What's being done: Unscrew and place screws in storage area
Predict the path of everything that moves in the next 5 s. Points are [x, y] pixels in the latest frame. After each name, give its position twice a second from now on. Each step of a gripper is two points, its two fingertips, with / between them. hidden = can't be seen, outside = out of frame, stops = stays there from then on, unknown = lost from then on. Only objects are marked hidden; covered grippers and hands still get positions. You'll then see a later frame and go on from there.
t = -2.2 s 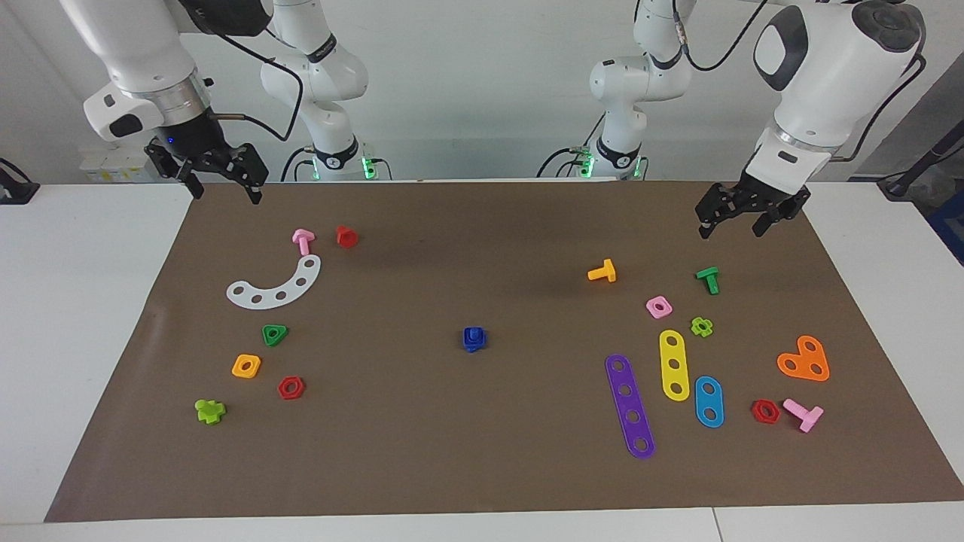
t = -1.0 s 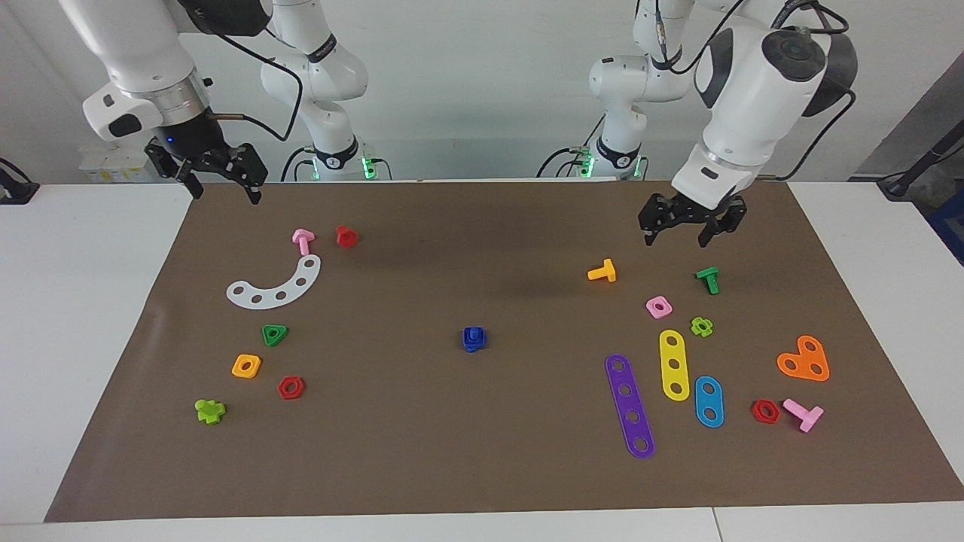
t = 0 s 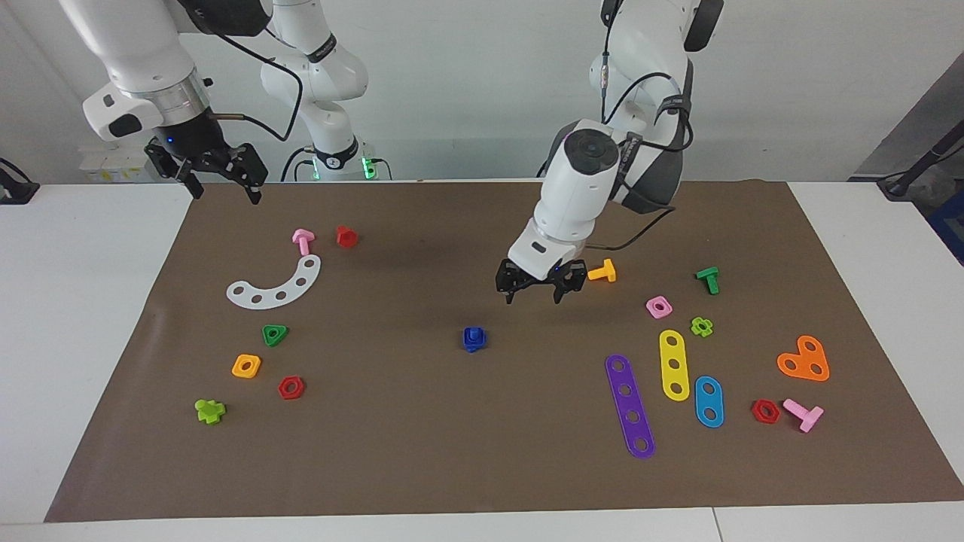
robot's left gripper: [511, 300]/[555, 299] [470, 325]/[512, 325] [462, 330]/[503, 331] [463, 341]/[501, 342] [454, 340]/[492, 342] [455, 341]/[491, 343] [458, 341]/[492, 343] stops

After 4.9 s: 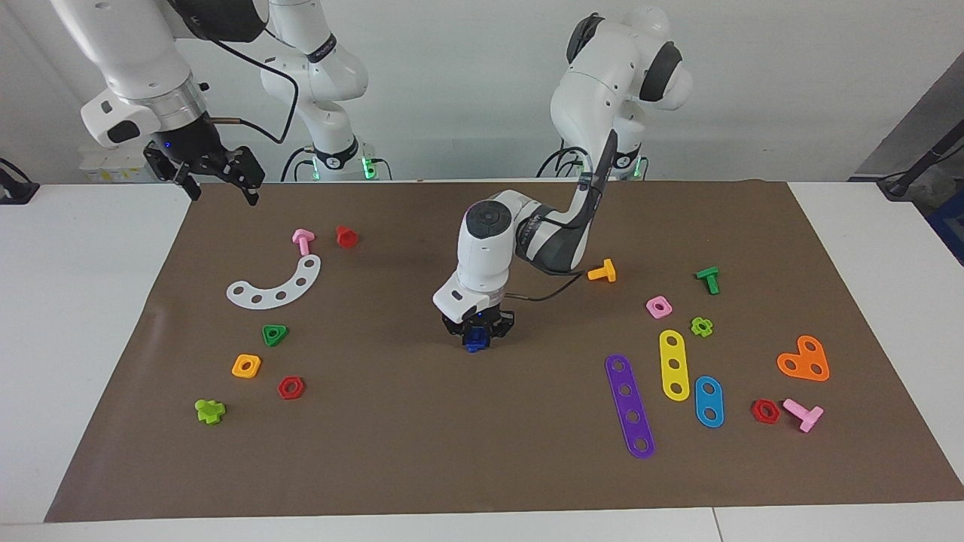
blue square nut: [476, 336] [478, 332] [484, 330] [543, 352] [615, 344] [623, 332] stops
robot's left gripper: [464, 342]/[485, 344] [467, 339]/[487, 340] [470, 332]/[491, 333] [529, 354]/[551, 352] [606, 346]/[629, 345] [609, 331]/[630, 332] [615, 329]/[644, 330] [633, 327]/[676, 328] [699, 306]/[745, 304] [711, 271]/[760, 269] [716, 249]/[767, 247]
robot's right gripper: [198, 196]/[251, 201] [197, 195]/[251, 200] [197, 195]/[251, 200] [196, 196]/[250, 201] [233, 208]/[288, 211] [377, 254]/[426, 258] [422, 310]/[468, 312] [451, 330]/[494, 331] [464, 336]/[491, 336] [469, 337]/[485, 337] [473, 337]/[481, 337]

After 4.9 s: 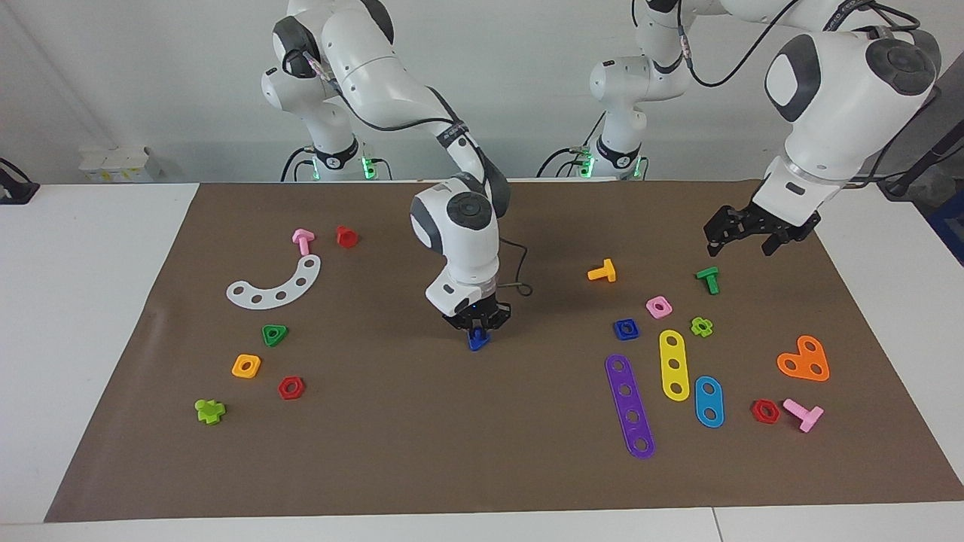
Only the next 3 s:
blue triangular-head screw: [477, 339] [471, 340] [357, 334] [312, 340] stops
robot's right gripper: [471, 337]/[483, 337] [470, 339]/[478, 339] [348, 331]/[357, 331] [304, 336]/[313, 336] [300, 334]/[320, 334] [231, 289]/[280, 295] [201, 197]/[254, 204]

